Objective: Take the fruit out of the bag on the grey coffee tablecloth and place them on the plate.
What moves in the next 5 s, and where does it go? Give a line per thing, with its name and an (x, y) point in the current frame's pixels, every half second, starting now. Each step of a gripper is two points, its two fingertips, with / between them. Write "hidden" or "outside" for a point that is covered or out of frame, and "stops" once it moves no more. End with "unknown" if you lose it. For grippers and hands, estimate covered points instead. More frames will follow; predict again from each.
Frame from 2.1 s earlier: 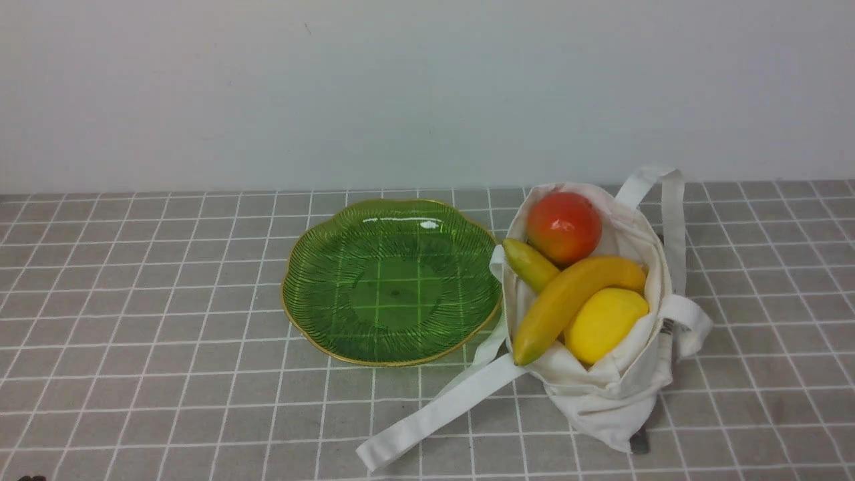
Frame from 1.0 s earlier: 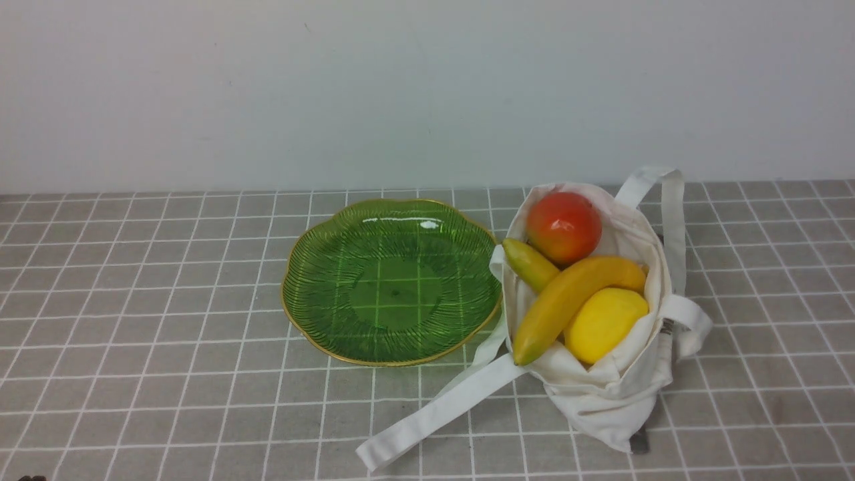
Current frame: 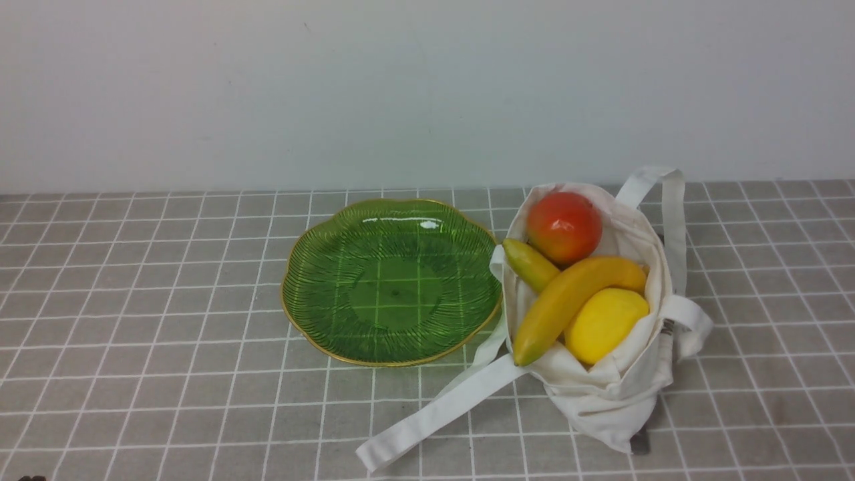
yellow banana: (570, 301) (570, 301) (570, 301) (570, 301) (570, 301) (573, 302) (583, 310) (593, 319) (594, 301) (590, 273) (615, 294)
red mango: (562, 227) (562, 227) (562, 227) (562, 227) (562, 227) (562, 227) (561, 228) (560, 228) (549, 224) (534, 216) (543, 220)
yellow lemon: (607, 326) (607, 326) (607, 326) (607, 326) (607, 326) (608, 327) (616, 330) (625, 333) (622, 333) stops
robot's right gripper: outside (852, 421)/(852, 421) (678, 365)/(681, 365) (633, 226)/(655, 227) (566, 278)/(626, 281) (567, 269)/(626, 282) (581, 272)/(639, 282) (592, 274)/(622, 278) (577, 240)/(603, 244) (567, 220)/(592, 223) (581, 245)/(607, 246)

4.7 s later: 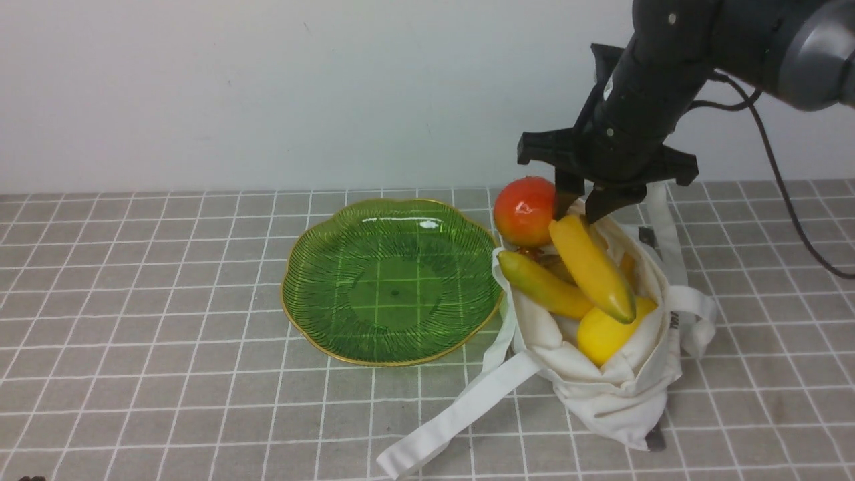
yellow banana: (590, 266) (631, 313) (537, 261) (430, 257) (367, 270) (354, 281) stops
red mango: (529, 212) (552, 226) (553, 227) (548, 229) stops
robot's right gripper: (561, 211)/(586, 213) (591, 249)/(617, 249) (501, 186)/(524, 194) (389, 182)/(405, 190) (357, 208)/(403, 209) (482, 146)/(499, 142) (808, 183)/(809, 182) outside outside outside outside

